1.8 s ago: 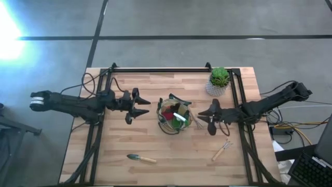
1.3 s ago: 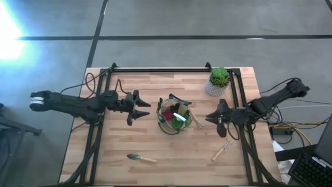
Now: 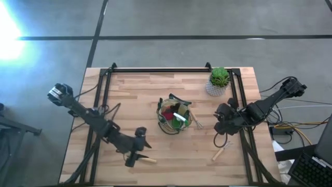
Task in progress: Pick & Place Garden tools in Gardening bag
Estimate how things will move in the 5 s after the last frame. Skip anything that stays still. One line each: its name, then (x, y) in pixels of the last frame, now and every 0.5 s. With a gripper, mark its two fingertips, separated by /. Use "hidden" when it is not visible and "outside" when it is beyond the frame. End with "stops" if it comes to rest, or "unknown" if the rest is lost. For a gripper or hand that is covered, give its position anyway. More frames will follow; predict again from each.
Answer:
green trowel with wooden handle: (142, 158) (142, 158) (142, 158) (142, 158) (142, 158) (142, 158) (141, 156) (147, 149) (155, 146) (158, 142) (155, 134)
robot's left gripper: (151, 148)/(149, 158) (149, 151)/(147, 160) (148, 152)/(146, 161) (151, 154)/(148, 162) (152, 156)/(149, 163) (149, 158)/(148, 160) (150, 157)/(149, 159) (157, 148)/(156, 151) (165, 146)/(164, 149) (165, 144)/(165, 147) (160, 132)/(160, 136)
robot's right gripper: (214, 115)/(215, 113) (214, 110)/(214, 108) (224, 97)/(224, 97) (233, 90)/(233, 90) (236, 88)/(236, 88) stops

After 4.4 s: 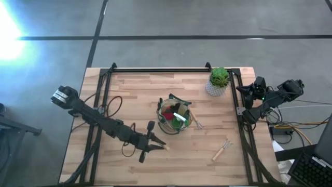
green trowel with wooden handle: (159, 144) (154, 135) (158, 132) (162, 130) (165, 128) (166, 127) (168, 127) (169, 128) (170, 129) (169, 128) (167, 125)
robot's left gripper: (166, 145)/(165, 148) (160, 135)/(160, 138) (165, 129)/(165, 132) (172, 125)/(172, 128) (172, 123)/(172, 126) (173, 122)/(173, 125) (174, 123)/(174, 126) (176, 125)/(176, 128) (176, 127)/(176, 129) (176, 124)/(176, 126) (171, 121)/(171, 123)

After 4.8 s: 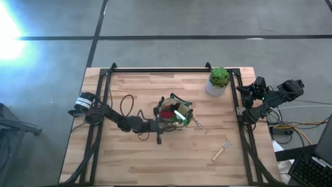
robot's left gripper: (175, 123)/(175, 125) (170, 120)/(171, 122) (172, 121)/(172, 124) (172, 121)/(172, 124) (172, 121)/(173, 126) (170, 119)/(171, 128) (167, 118)/(168, 127) (163, 118)/(163, 127) (160, 115)/(159, 124) (156, 111)/(156, 120) (149, 106)/(150, 114)

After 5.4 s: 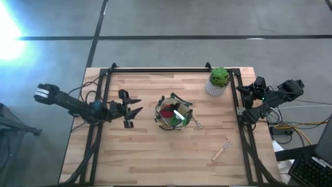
robot's left gripper: (142, 100)/(143, 107) (142, 100)/(143, 107) (142, 100)/(143, 107) (145, 104)/(146, 110) (151, 114)/(151, 121) (149, 119)/(149, 125) (153, 126)/(153, 131) (157, 131)/(157, 131) (157, 131)/(157, 131) (158, 131)/(158, 131) (158, 124)/(158, 124)
robot's right gripper: (236, 88)/(236, 88) (236, 88)/(236, 88) (227, 90)/(227, 90) (211, 103)/(211, 103) (209, 108)/(209, 108) (204, 107)/(204, 107) (202, 104)/(202, 104) (197, 105)/(197, 105) (191, 105)/(191, 105) (185, 110)/(185, 110) (183, 110)/(183, 110)

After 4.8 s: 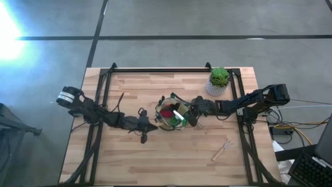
green trowel with wooden handle: (162, 125) (161, 122) (160, 119) (160, 115) (158, 111) (157, 110) stops
robot's left gripper: (158, 129)/(158, 129) (158, 119)/(158, 119) (158, 112)/(158, 112) (163, 109)/(163, 109) (162, 105)/(162, 105) (162, 106)/(162, 106) (162, 106)/(162, 106) (162, 107)/(162, 107) (160, 107)/(160, 107) (154, 107)/(154, 107) (152, 101)/(152, 101)
robot's right gripper: (183, 110)/(183, 110) (183, 110)/(183, 110) (183, 111)/(183, 111) (183, 112)/(183, 112) (183, 113)/(183, 113) (183, 119)/(183, 119) (181, 125)/(181, 125) (180, 137)/(180, 137) (190, 130)/(190, 130) (194, 128)/(194, 128) (194, 127)/(194, 127)

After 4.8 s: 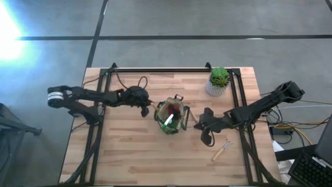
hand rake with wooden handle: (196, 118) (196, 118) (196, 118) (196, 118) (196, 118) (196, 118) (196, 118) (196, 119) (196, 119) (196, 119) (203, 118)
robot's left gripper: (153, 104)/(154, 104) (144, 96)/(144, 96) (139, 93)/(139, 93) stops
robot's right gripper: (194, 127)/(194, 127) (196, 126)/(196, 126) (198, 121)/(199, 121) (197, 122)/(199, 120) (197, 124)/(201, 121) (199, 127)/(202, 124) (197, 123)/(201, 119) (194, 121)/(197, 118) (192, 121)/(196, 118) (195, 120)/(196, 119) (201, 119)/(201, 118)

